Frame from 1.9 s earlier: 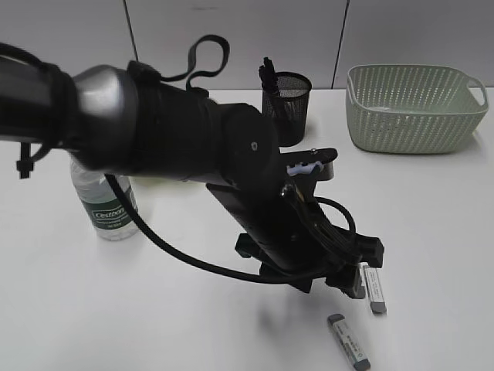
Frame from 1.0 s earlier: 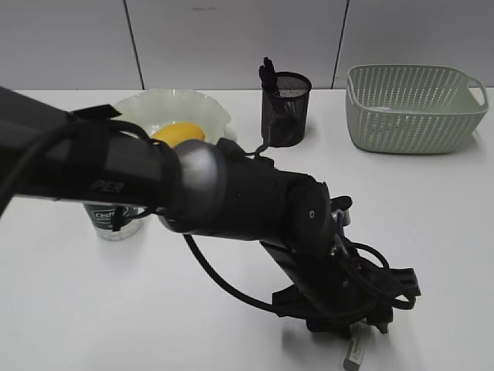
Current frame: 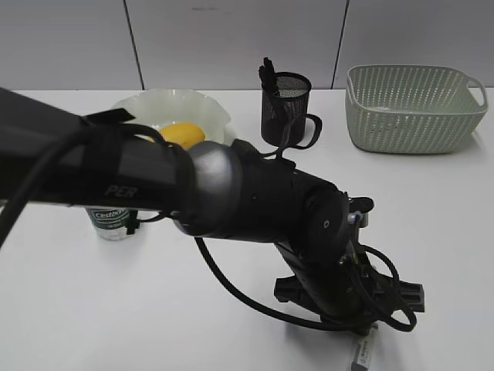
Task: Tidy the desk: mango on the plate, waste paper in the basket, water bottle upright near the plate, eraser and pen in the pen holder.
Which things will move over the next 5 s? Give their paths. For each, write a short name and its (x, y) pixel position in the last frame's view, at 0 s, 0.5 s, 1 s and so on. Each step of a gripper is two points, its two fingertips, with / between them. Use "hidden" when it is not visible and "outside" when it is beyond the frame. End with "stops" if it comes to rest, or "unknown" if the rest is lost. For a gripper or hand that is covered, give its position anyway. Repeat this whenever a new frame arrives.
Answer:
grey and white eraser: (366, 346) (358, 342) (352, 340) (352, 340) (360, 340) (362, 336) (366, 280) hidden (292, 39) (295, 52) hidden
robot's left gripper: (359, 330)/(359, 330) (322, 313)/(353, 321) (347, 303)/(378, 317) (332, 311)/(362, 322) (355, 322)/(387, 333) (354, 334)/(370, 343) (362, 134)/(376, 136) (315, 18)/(324, 21) (289, 40)/(298, 42) (290, 53)/(302, 55) (272, 41)/(289, 43)

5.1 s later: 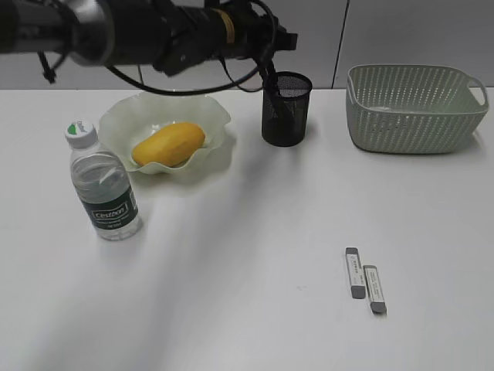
robot's left gripper: (259, 33)/(277, 35) outside outside outside stops
robot's right gripper: outside outside outside outside outside outside outside (399, 287)/(418, 285) (371, 300)/(408, 298) (367, 287)/(404, 284) (366, 297)/(398, 294)

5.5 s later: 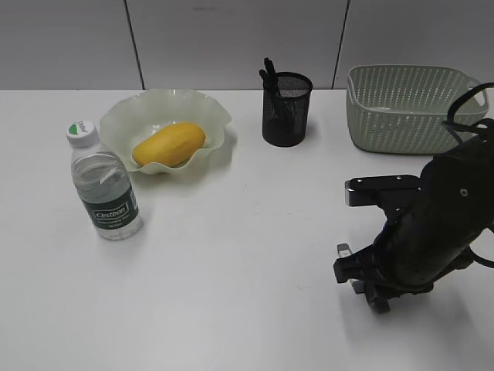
grey and white eraser: (374, 289) hidden (295, 31) (287, 85) hidden hidden hidden hidden hidden hidden hidden
robot's left gripper: outside outside outside outside outside outside outside (14, 34)/(44, 44) (266, 183)/(304, 204) (334, 222)/(378, 236) (331, 255)/(372, 261)
robot's right gripper: (373, 294)/(386, 293) (371, 219)/(384, 216) (296, 44)/(306, 41) (280, 69)/(301, 63) (337, 69)/(368, 57) outside outside stops

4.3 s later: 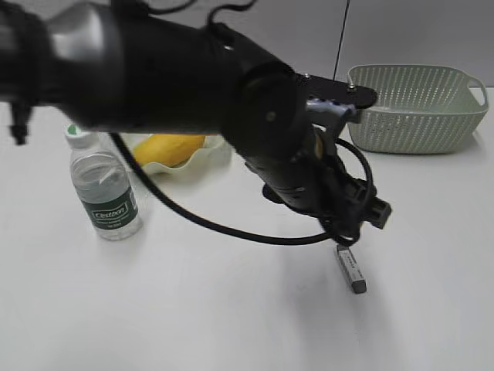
grey and white eraser: (352, 268) (352, 267) (347, 248) (342, 229) hidden (305, 31) (304, 43) hidden hidden hidden hidden
robot's left gripper: (315, 204)/(359, 223) (331, 245)/(374, 253) (339, 259)/(373, 266) (342, 257)/(354, 261) (322, 82)/(333, 84) (311, 35)/(319, 38) (301, 38)/(310, 41) (279, 30)/(298, 35) (180, 5)/(205, 12) outside outside

